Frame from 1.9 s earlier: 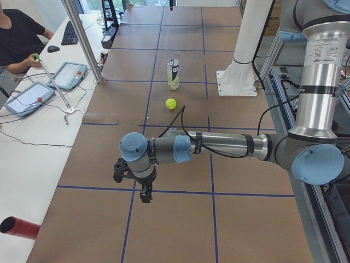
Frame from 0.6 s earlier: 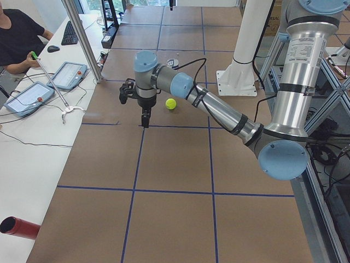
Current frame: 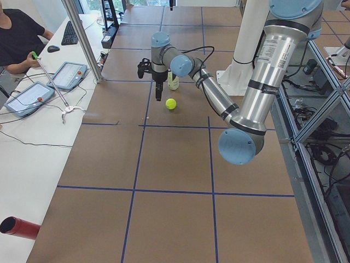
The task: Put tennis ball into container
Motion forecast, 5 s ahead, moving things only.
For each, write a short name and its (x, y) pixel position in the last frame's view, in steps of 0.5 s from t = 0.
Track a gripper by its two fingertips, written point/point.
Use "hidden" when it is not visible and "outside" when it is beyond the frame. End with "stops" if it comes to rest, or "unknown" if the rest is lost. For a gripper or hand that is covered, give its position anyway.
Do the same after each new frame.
yellow tennis ball: (171, 104) (171, 104) (171, 104) (171, 104) (171, 104) (171, 104) (171, 104) (169, 98) (166, 86) (167, 75) (169, 65)
robot's left gripper: (159, 101)/(161, 89) (161, 99)/(163, 89) (167, 104)/(169, 94) (168, 108)/(170, 98) (168, 109)/(170, 98) (170, 108)/(171, 98) (171, 109)/(172, 99) (171, 106)/(172, 100) (166, 94)/(167, 87) (166, 69)/(166, 62) (172, 55)/(172, 49)

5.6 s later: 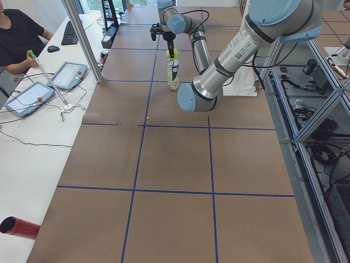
yellow tennis ball: (172, 54) (173, 58) (173, 63) stops
robot's left gripper: (173, 58)/(172, 52) (172, 62)/(172, 54) (174, 60)/(173, 50) (165, 64)/(167, 54) (139, 95)/(144, 83) (131, 153)/(140, 137) (140, 196)/(148, 177) (144, 204)/(150, 183) (146, 203)/(149, 182) (150, 201)/(153, 180) (150, 198)/(153, 178)

